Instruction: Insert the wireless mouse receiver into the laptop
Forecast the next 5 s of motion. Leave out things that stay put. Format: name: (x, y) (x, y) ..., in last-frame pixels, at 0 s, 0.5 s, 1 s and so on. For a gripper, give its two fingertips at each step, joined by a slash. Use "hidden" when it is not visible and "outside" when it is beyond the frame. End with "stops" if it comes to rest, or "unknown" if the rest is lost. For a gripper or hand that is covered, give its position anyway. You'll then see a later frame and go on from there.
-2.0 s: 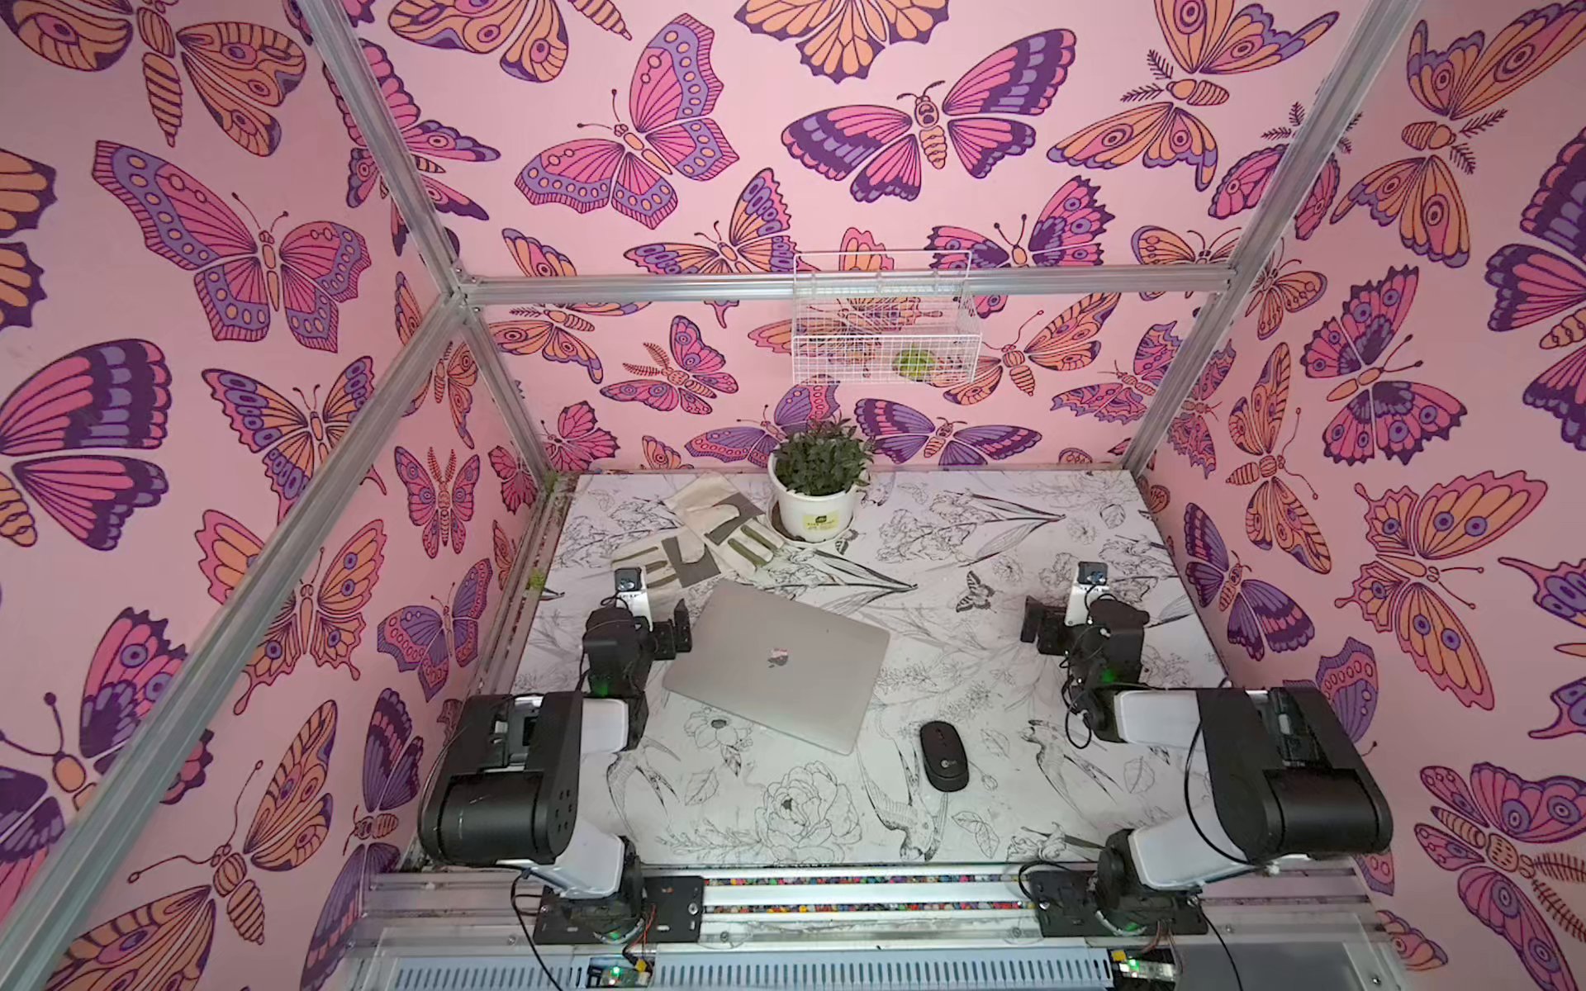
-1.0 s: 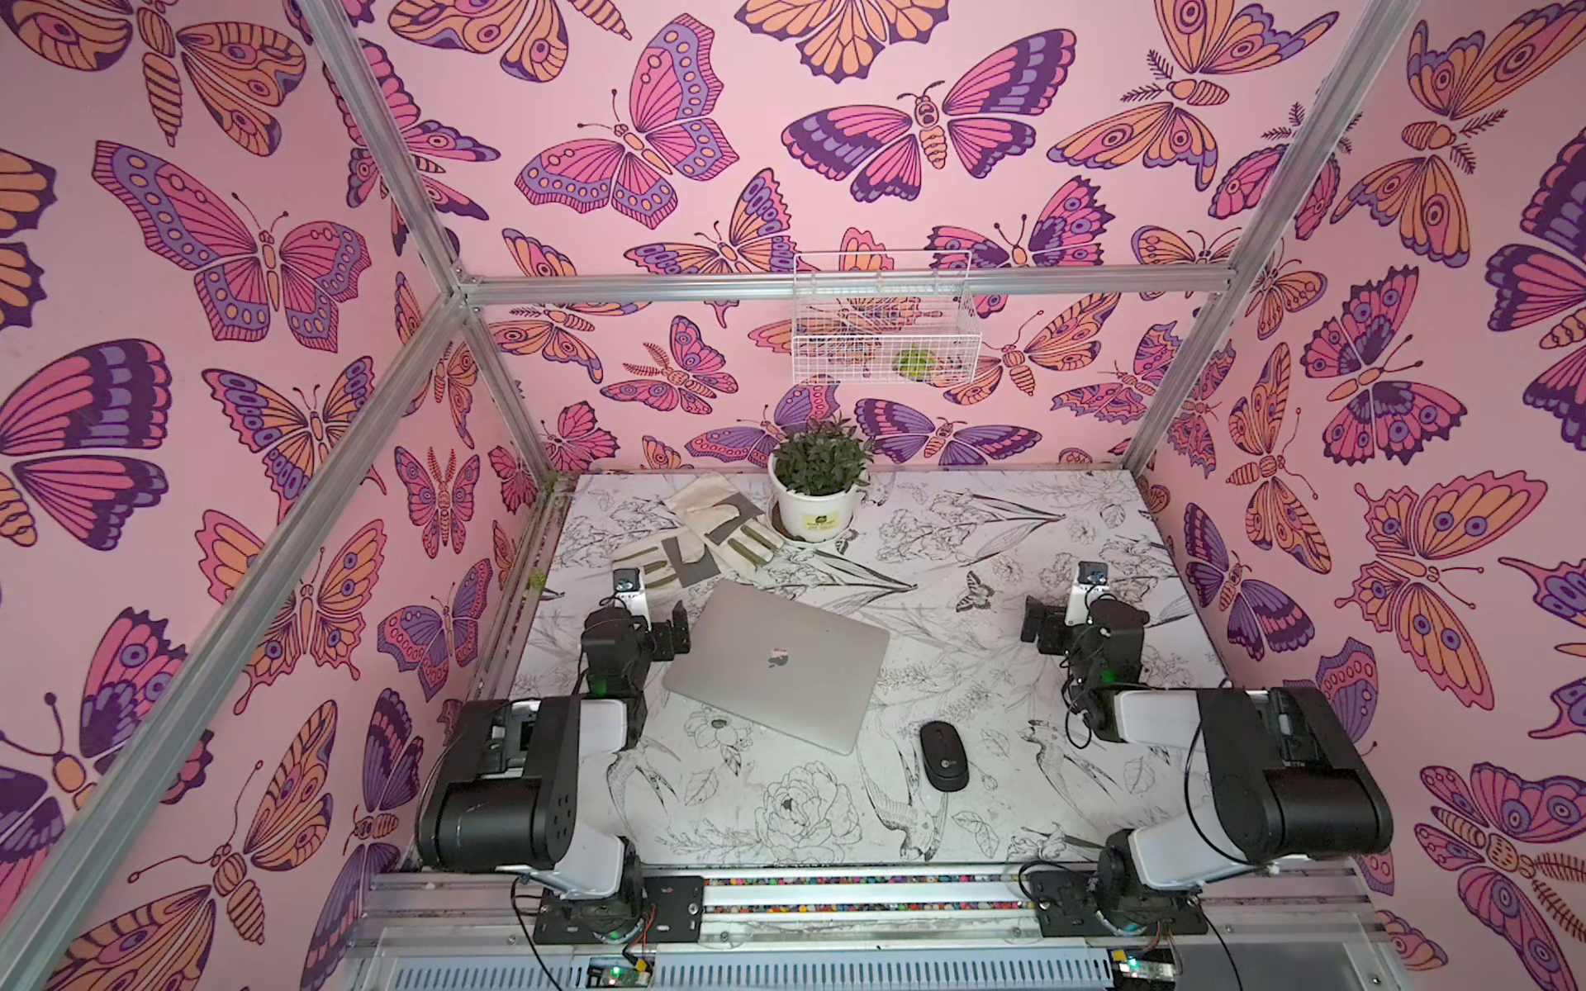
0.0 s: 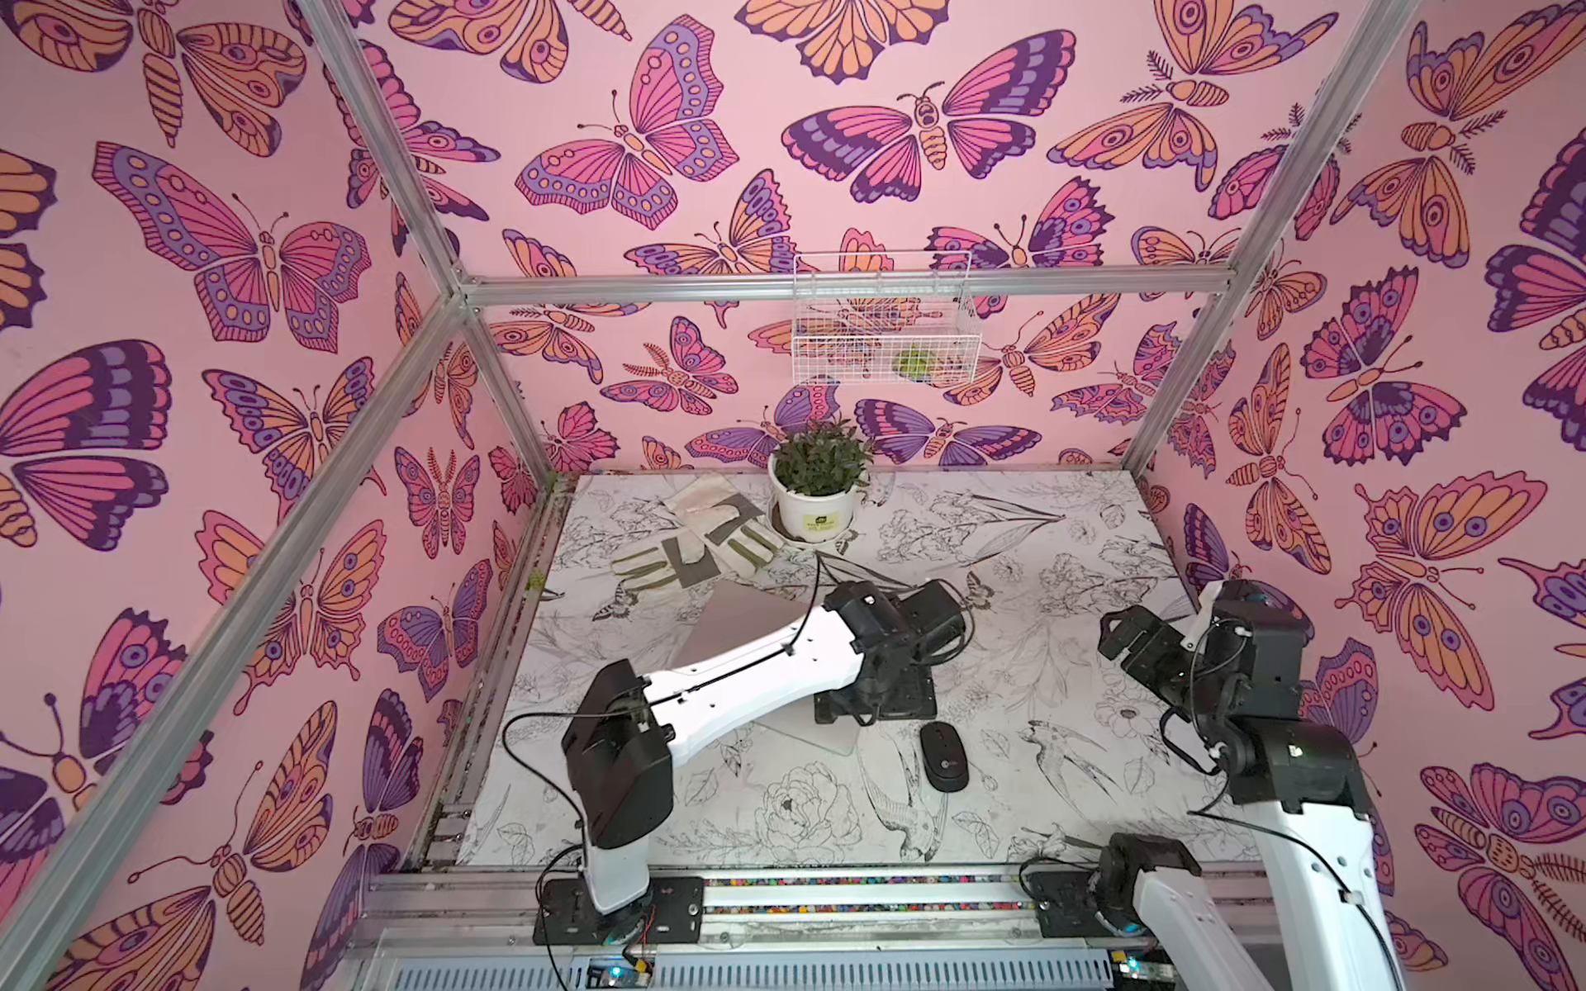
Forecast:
black wireless mouse: (942, 756) (942, 756) (942, 756) (947, 751) (924, 703) (885, 627) (898, 625) (911, 626) (923, 628) (940, 629) (923, 652)
robot's left gripper: (840, 714)/(913, 711) (896, 768)/(962, 752) (918, 783)/(974, 766) (930, 768)/(970, 763) (913, 719)/(951, 733) (890, 642)/(911, 624) (918, 635)/(928, 606) (923, 646)/(935, 615) (937, 656)/(950, 625) (935, 660)/(955, 606) (835, 632)/(871, 578)
robot's right gripper: (1105, 617)/(1163, 662) (1092, 640)/(1149, 682) (1088, 642)/(1143, 684) (1084, 642)/(1139, 683) (1050, 637)/(1093, 673) (1003, 676)/(1031, 688) (934, 683)/(969, 670) (914, 651)/(949, 640) (919, 639)/(939, 632) (931, 636)/(948, 630) (911, 671)/(928, 653)

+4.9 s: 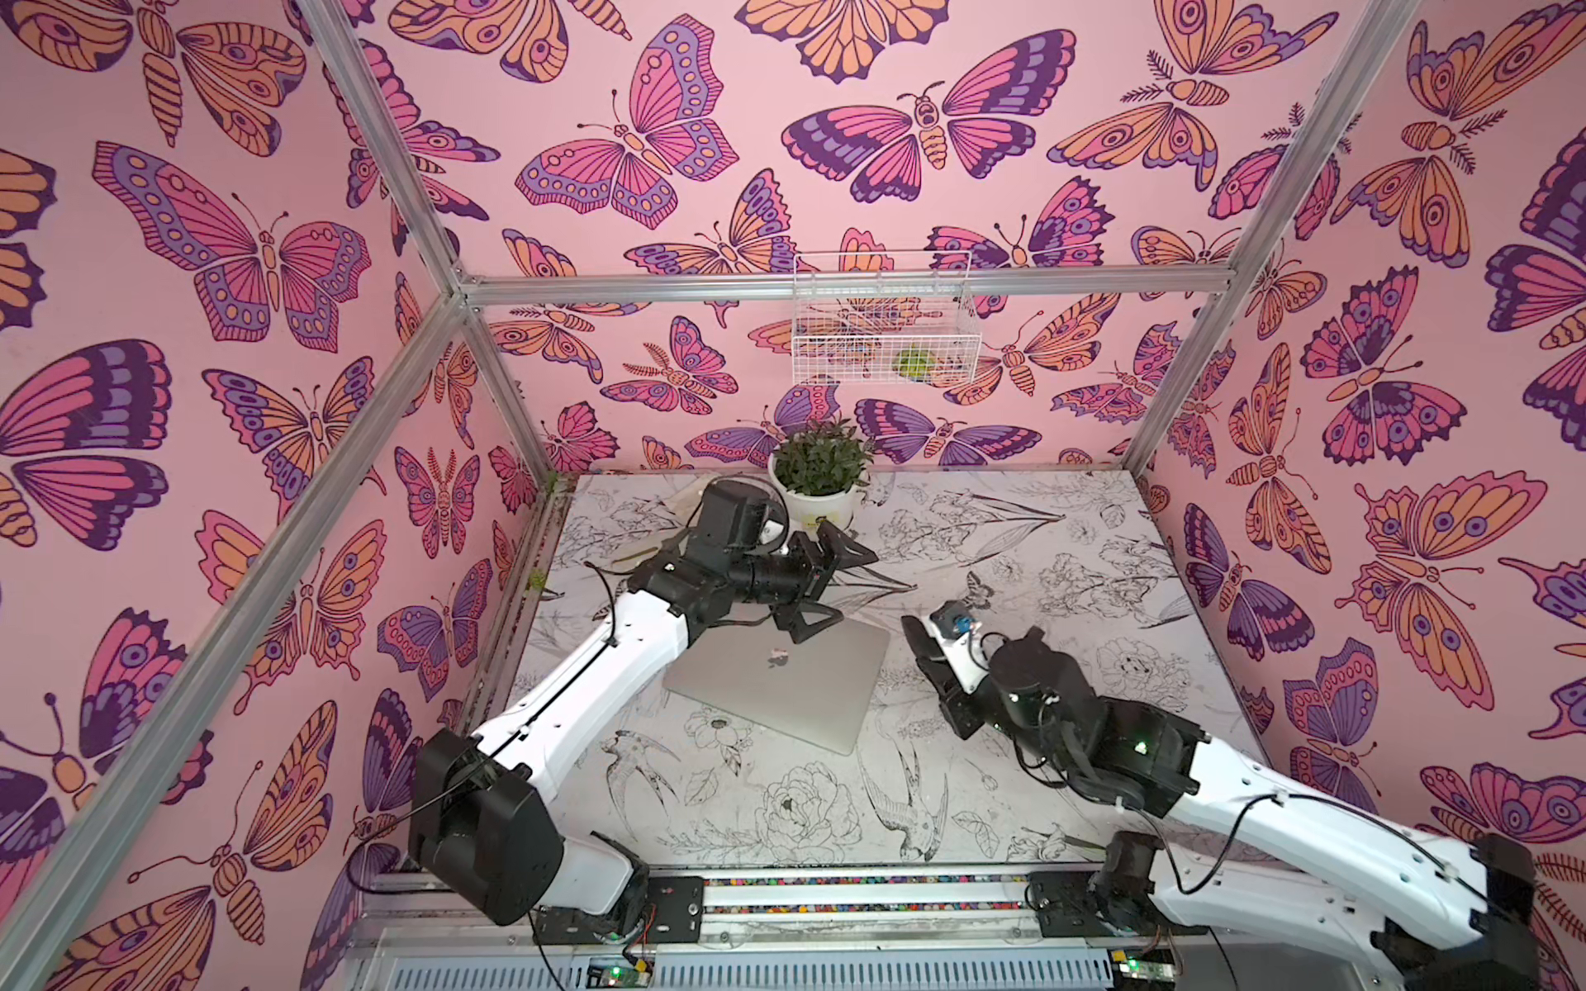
black wireless mouse: (927, 652) (907, 652) (887, 654) (883, 648) (879, 642) (874, 643) (858, 626) (852, 613) (860, 610) (873, 614) (887, 617)
black mouse battery cover: hidden hidden hidden hidden hidden (889, 658) (875, 638) (870, 621) (880, 615) (892, 620) (905, 624)
robot's left gripper: (846, 618)/(880, 563) (836, 664)/(873, 613) (878, 654)/(897, 626) (887, 651)/(897, 636) (888, 654)/(898, 640) (879, 645)/(888, 632) (862, 619)/(869, 608) (842, 599)/(847, 589) (857, 599)/(861, 589) (868, 605)/(872, 594) (880, 606)/(883, 596)
robot's right gripper: (919, 661)/(937, 645) (899, 671)/(914, 650) (882, 672)/(897, 651) (881, 668)/(895, 648) (876, 669)/(909, 629) (899, 692)/(959, 632) (958, 636)/(996, 653) (917, 608)/(916, 652) (901, 603)/(897, 642) (885, 608)/(884, 637) (884, 612)/(884, 633)

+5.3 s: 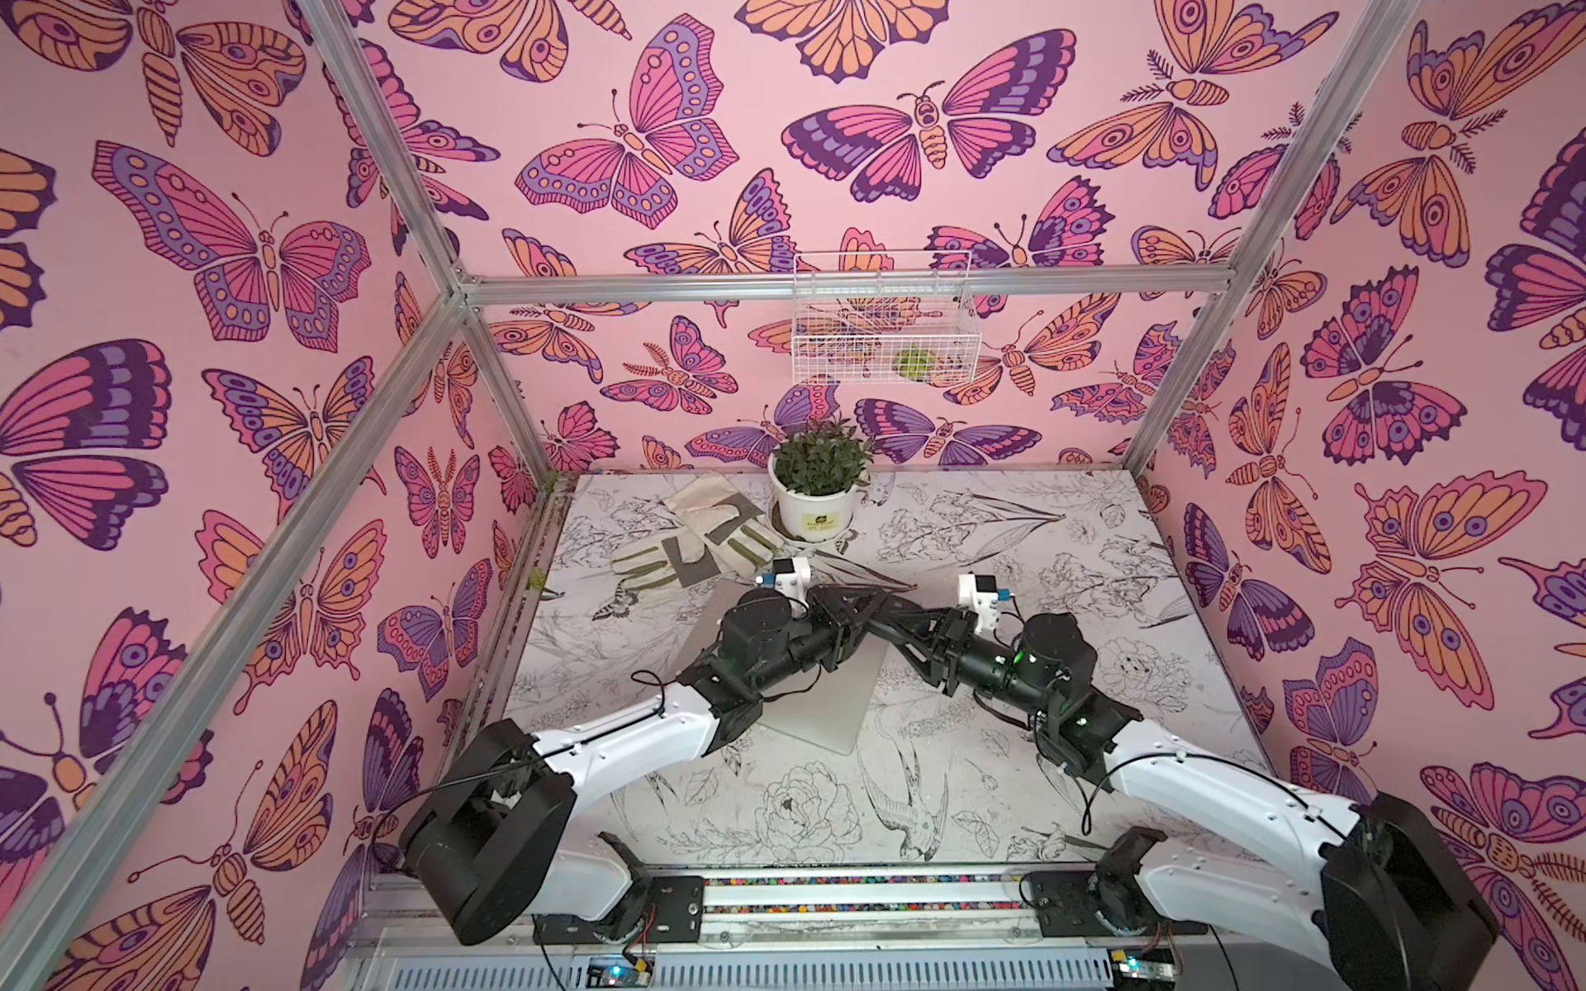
black wireless mouse: (895, 619) (891, 626) (888, 634) (885, 639) (885, 639) (885, 639) (885, 646) (881, 654) stops
black mouse battery cover: (912, 627) (909, 631) (907, 636) (904, 639) (905, 639) (907, 639) (907, 647) (904, 656) stops
robot's left gripper: (882, 605)/(885, 594) (869, 612)/(884, 582) (855, 614)/(866, 607) (862, 643)/(872, 643) (872, 646)/(880, 645) (881, 630)/(886, 626) (883, 629)/(887, 626) (874, 647)/(880, 644) stops
robot's right gripper: (887, 616)/(888, 631) (894, 615)/(898, 627) (888, 653)/(891, 658) (882, 644)/(884, 650) (883, 646)/(885, 652) (885, 648)/(887, 653) (885, 644)/(891, 654) (898, 675)/(914, 678) stops

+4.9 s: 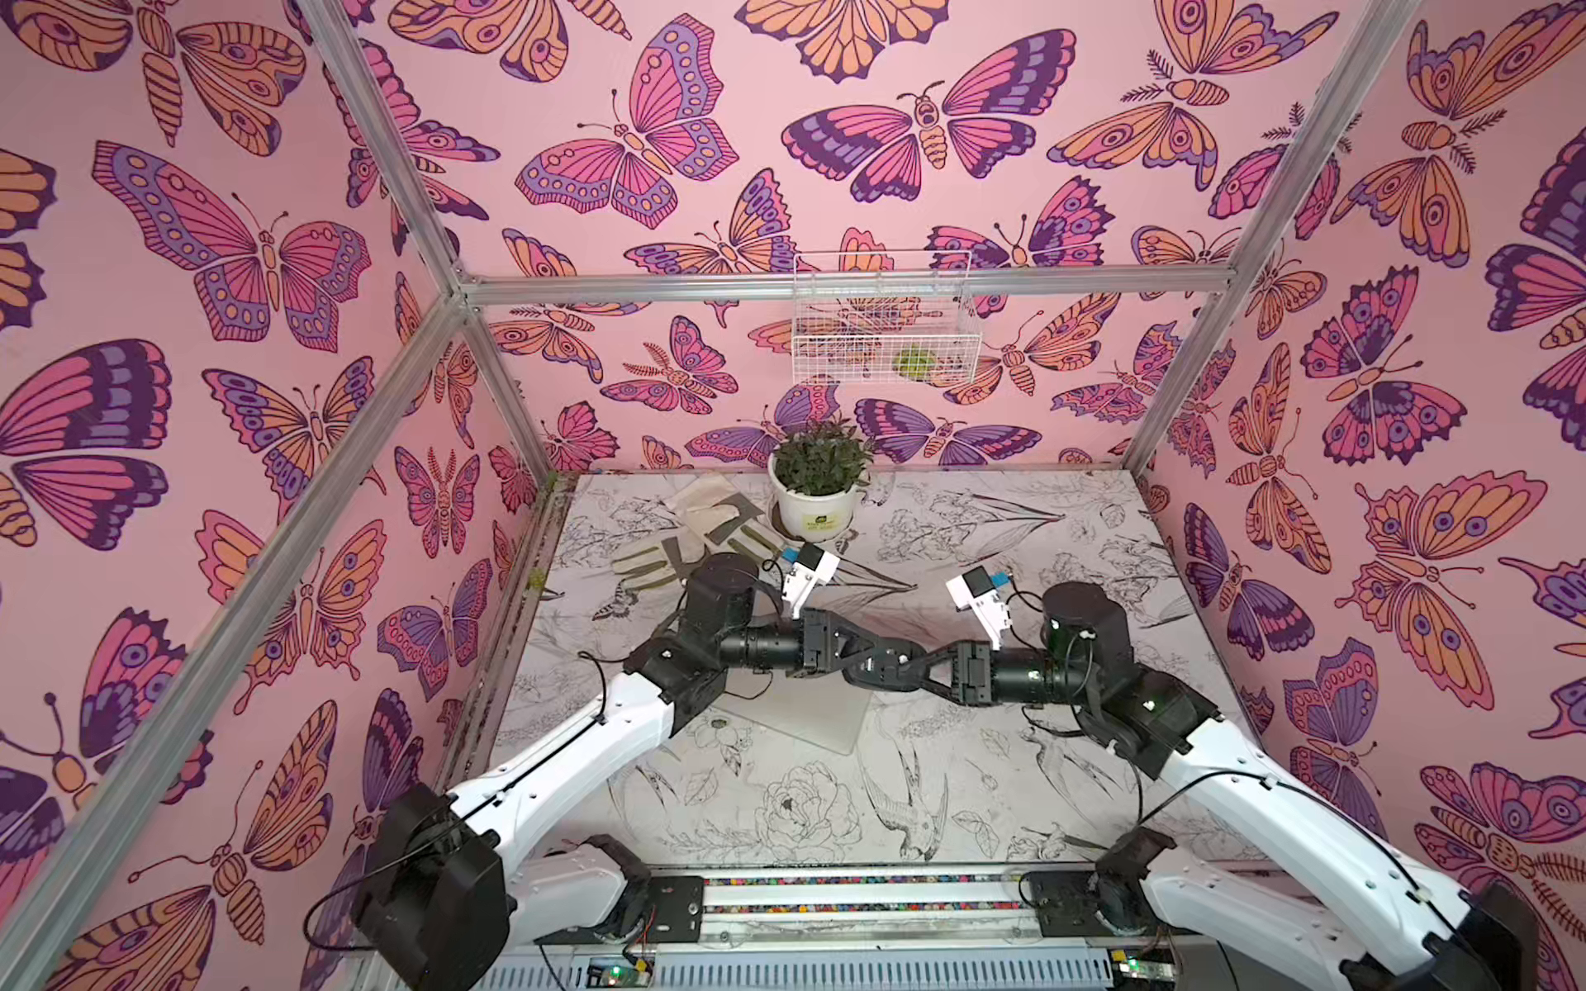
black wireless mouse: (882, 661) (884, 661) (884, 661) (884, 659) (883, 657) (877, 657) (868, 659) (853, 672) (840, 690) stops
black mouse battery cover: (904, 664) (908, 664) (910, 660) (914, 655) (918, 649) (1000, 733) (1090, 827) (1105, 837) stops
robot's left gripper: (879, 651)/(885, 649) (879, 650)/(885, 648) (880, 647)/(886, 644) (879, 646)/(885, 643) (876, 643)/(883, 640) (869, 648)/(876, 644) (866, 647)/(873, 643) (848, 658)/(856, 656) (832, 680)/(841, 677) stops
robot's right gripper: (900, 670)/(910, 672) (909, 665)/(917, 667) (920, 659)/(926, 661) (929, 654)/(931, 655) (934, 644)/(935, 645) (949, 621)/(949, 622) (970, 652)/(990, 663) (1035, 688)/(1099, 713) (1065, 775)/(1147, 808) (1048, 786)/(1121, 830) (1041, 763)/(1104, 814)

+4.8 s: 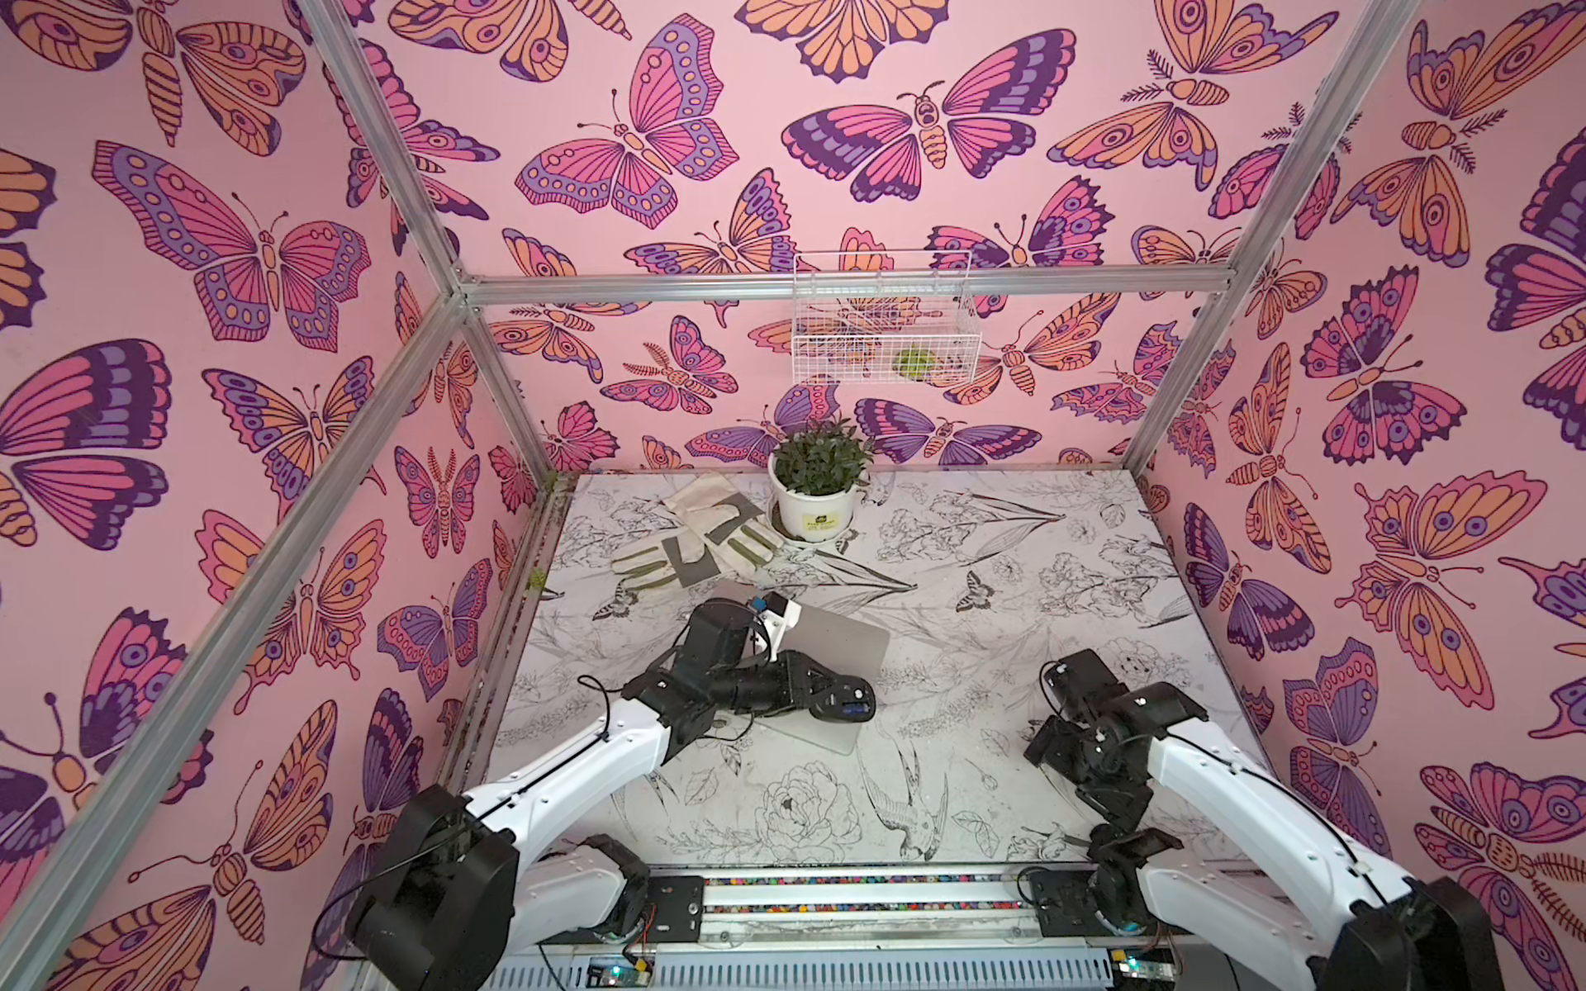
robot's right gripper: (1040, 767)/(1104, 817) (1045, 776)/(1110, 824) (1057, 749)/(1105, 813) (1055, 769)/(1096, 838) (1062, 763)/(1095, 836) (1066, 762)/(1091, 836) (1071, 770)/(1100, 826) (1107, 825)/(1108, 827) (1100, 832)/(1101, 834) (1082, 845)/(1083, 846) (1084, 840)/(1085, 842)

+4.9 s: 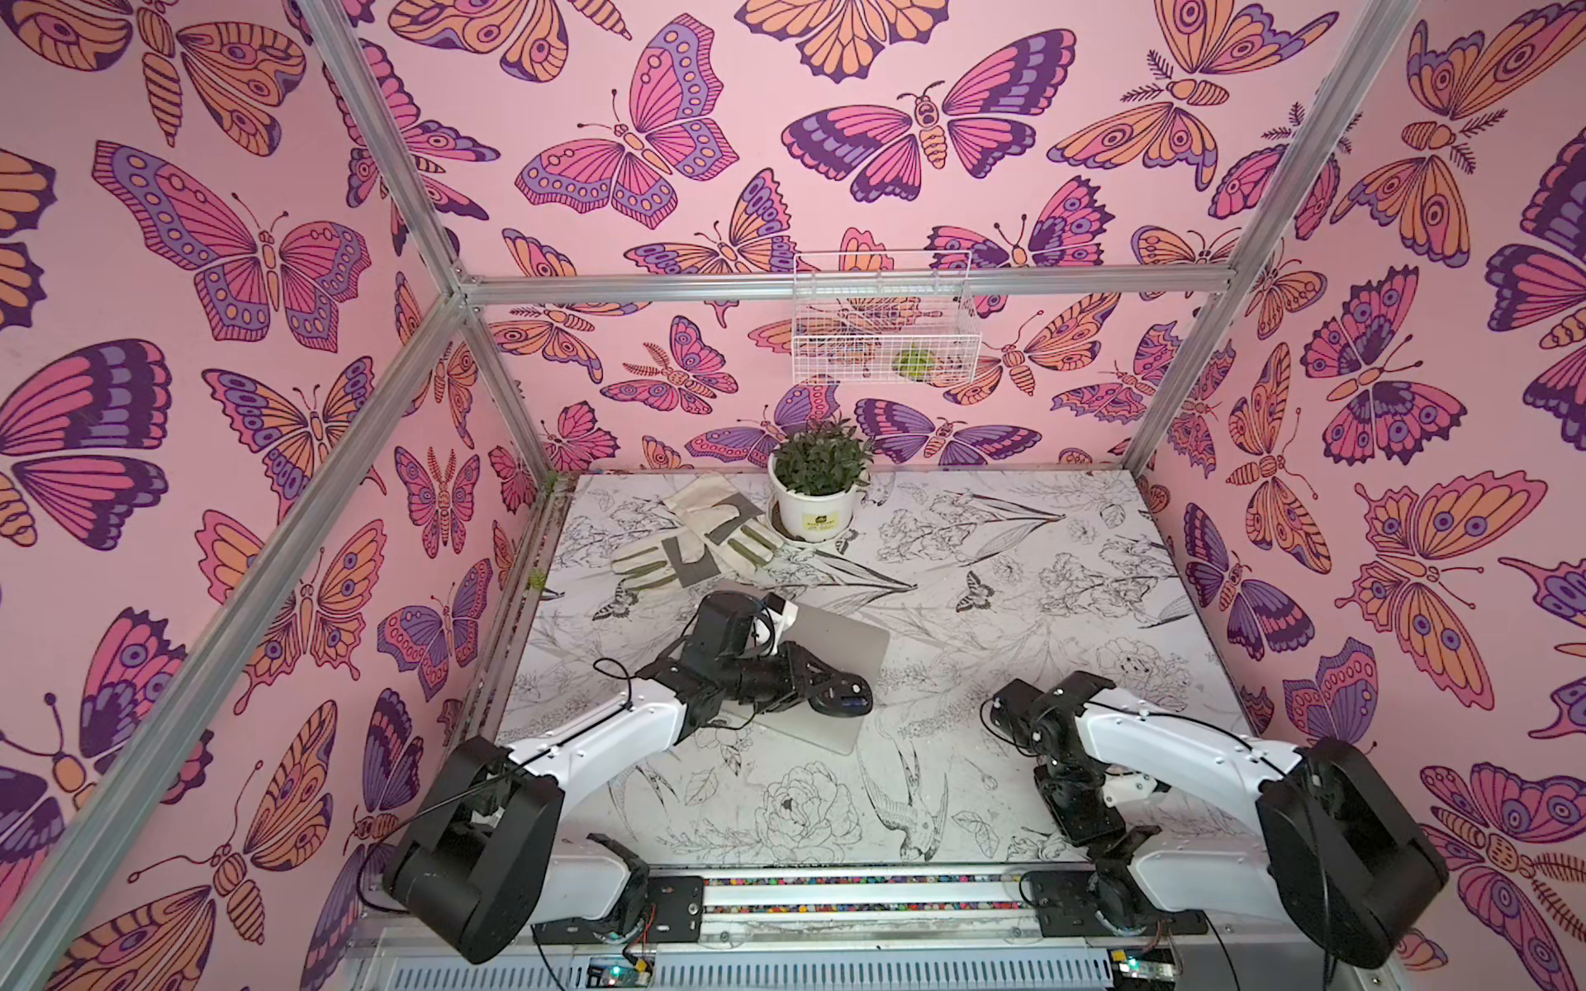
black wireless mouse: (835, 691) (838, 699) (850, 734) (862, 768) (871, 773) stops
robot's left gripper: (831, 685)/(840, 680) (834, 692)/(843, 687) (863, 754)/(874, 752) (859, 772)/(872, 770) stops
robot's right gripper: (1083, 843)/(1084, 844) (1008, 711)/(1024, 719) (940, 716)/(981, 737) (927, 729)/(956, 762) (896, 747)/(925, 779) (896, 747)/(917, 775) (889, 752)/(911, 783) (884, 748)/(905, 779) (880, 745)/(900, 776) (886, 727)/(900, 756) (899, 729)/(925, 759)

